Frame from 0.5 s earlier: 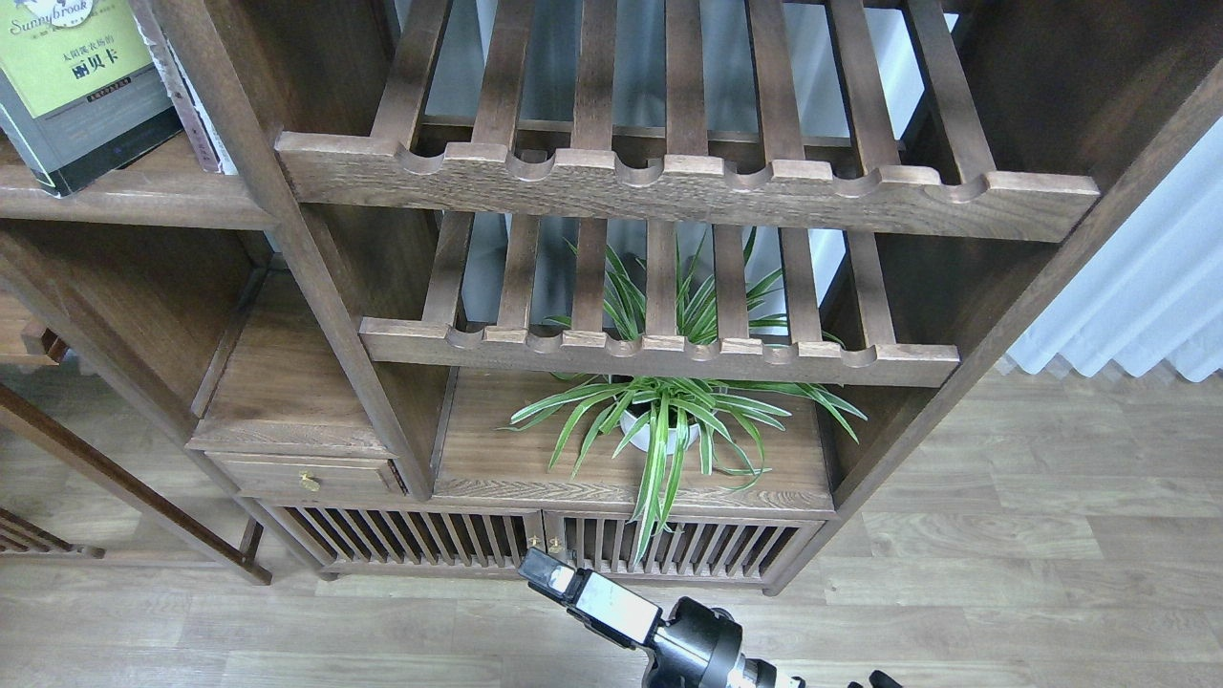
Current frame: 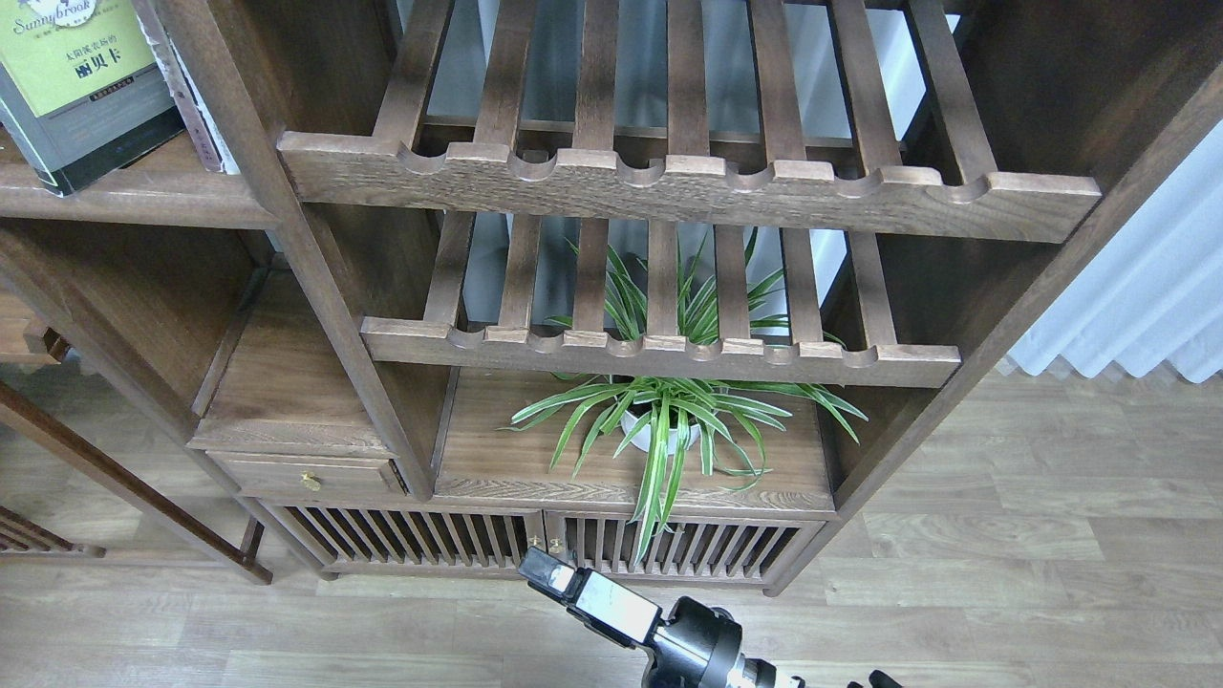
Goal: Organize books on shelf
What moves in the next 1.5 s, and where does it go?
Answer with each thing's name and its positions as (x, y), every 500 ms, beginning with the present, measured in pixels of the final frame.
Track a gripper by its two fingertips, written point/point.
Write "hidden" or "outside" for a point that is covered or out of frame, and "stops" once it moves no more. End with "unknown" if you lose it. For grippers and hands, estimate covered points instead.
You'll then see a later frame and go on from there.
robot's left gripper: outside outside outside/(28, 124) (90, 227)/(151, 276)
robot's right gripper: (552, 518)/(503, 606) (551, 510)/(500, 597) (556, 495)/(503, 579) (568, 493)/(517, 573)

